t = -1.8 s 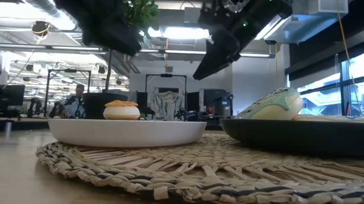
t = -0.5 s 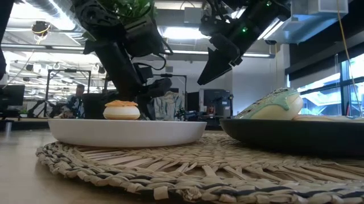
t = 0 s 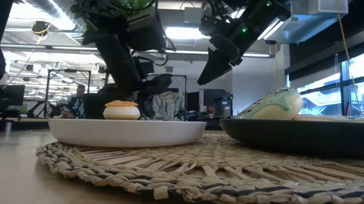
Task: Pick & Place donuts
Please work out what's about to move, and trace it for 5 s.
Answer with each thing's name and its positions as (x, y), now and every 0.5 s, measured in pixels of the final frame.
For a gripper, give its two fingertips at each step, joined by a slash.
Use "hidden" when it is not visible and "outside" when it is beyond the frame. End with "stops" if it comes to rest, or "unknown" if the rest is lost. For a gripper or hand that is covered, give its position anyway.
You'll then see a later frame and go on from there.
chocolate-drizzled donut: hidden hidden hidden hidden (176, 88) (183, 80) (184, 78) (185, 78) (198, 77) (238, 82) (290, 91)
robot's left gripper: (143, 117)/(152, 117) (139, 123)/(148, 123) (142, 129)/(150, 129) (147, 123)/(149, 123) (166, 84)/(167, 84) (173, 76)/(174, 75) (175, 72)/(176, 72) (176, 70)/(177, 69) (173, 71)/(178, 71) stops
robot's right gripper: (199, 83)/(202, 83) (199, 83)/(202, 83) (200, 84)/(203, 84) (200, 84)/(203, 84) (188, 72)/(192, 73) (187, 69)/(194, 71) (186, 72)/(193, 74) (188, 75)/(191, 76) (193, 75)/(194, 76) (252, 70)/(252, 71) (321, 72)/(319, 74)

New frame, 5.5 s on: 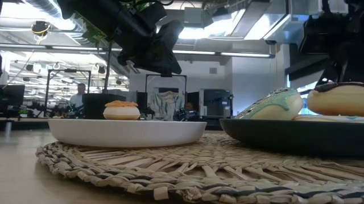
robot's left gripper: (171, 73)/(180, 72) (171, 73)/(180, 72) (171, 73)/(180, 72) (170, 74)/(178, 75) (145, 47)/(151, 44) (104, 64)/(106, 60) (92, 61)/(92, 55) (95, 48)/(94, 41) (103, 54)/(102, 48) (104, 63)/(103, 58) (104, 61)/(103, 56)
robot's right gripper: (338, 105)/(336, 107) (332, 105)/(330, 107) (338, 104)/(327, 112) (345, 99)/(334, 109) (303, 44)/(293, 56) (282, 36)/(274, 46) (273, 25)/(265, 35) (265, 26)/(259, 36) (259, 28)/(254, 37) stops

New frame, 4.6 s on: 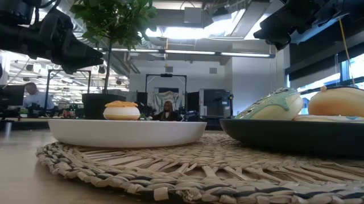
robot's right gripper: (259, 27)/(253, 36) (259, 27)/(253, 36) (260, 26)/(254, 35) (273, 34)/(267, 42) (283, 41)/(276, 48) (285, 40)/(279, 47) (285, 39)/(279, 46) (283, 42)/(277, 49) (279, 67)/(276, 71) stops

